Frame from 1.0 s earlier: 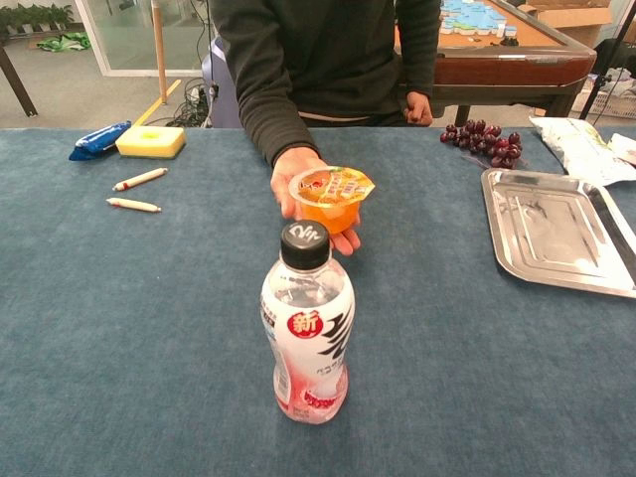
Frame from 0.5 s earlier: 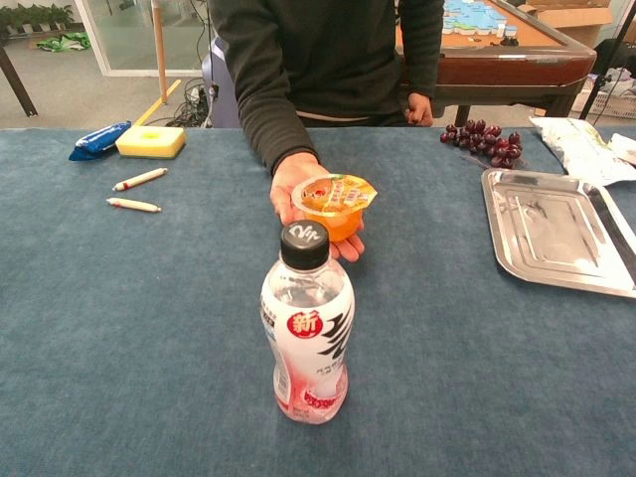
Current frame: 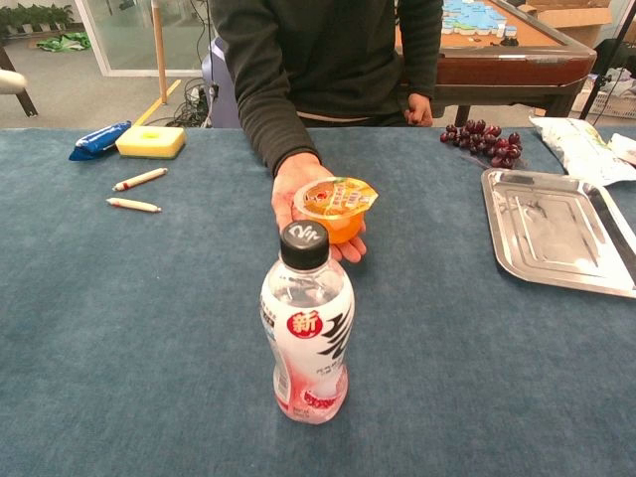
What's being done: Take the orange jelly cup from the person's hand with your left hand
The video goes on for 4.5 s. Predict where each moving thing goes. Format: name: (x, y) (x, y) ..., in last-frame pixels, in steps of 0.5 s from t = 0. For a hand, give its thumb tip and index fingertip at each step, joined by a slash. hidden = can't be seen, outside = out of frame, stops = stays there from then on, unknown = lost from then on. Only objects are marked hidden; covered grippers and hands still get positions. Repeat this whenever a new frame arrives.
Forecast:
orange jelly cup: (335, 209) (332, 208) (332, 208) (332, 208) (333, 207) (332, 198) (268, 164) (177, 188) (188, 220) (187, 227)
white five-fingered robot hand: (0, 181)/(25, 83) (171, 194)/(248, 93) (279, 210)/(363, 125) (309, 225)/(400, 161) (307, 230)/(388, 181) (322, 228)/(368, 191) (261, 195)/(298, 162) (170, 218)/(209, 185) (174, 238)/(221, 190) (131, 193)/(174, 124)
human hand on the left: (286, 229)/(331, 259) (284, 228)/(329, 258) (285, 228)/(329, 257) (284, 227)/(329, 257) (284, 227)/(330, 257) (286, 227)/(334, 252) (289, 225)/(336, 230) (296, 220)/(338, 223) (303, 214)/(338, 219) (303, 214)/(339, 219)

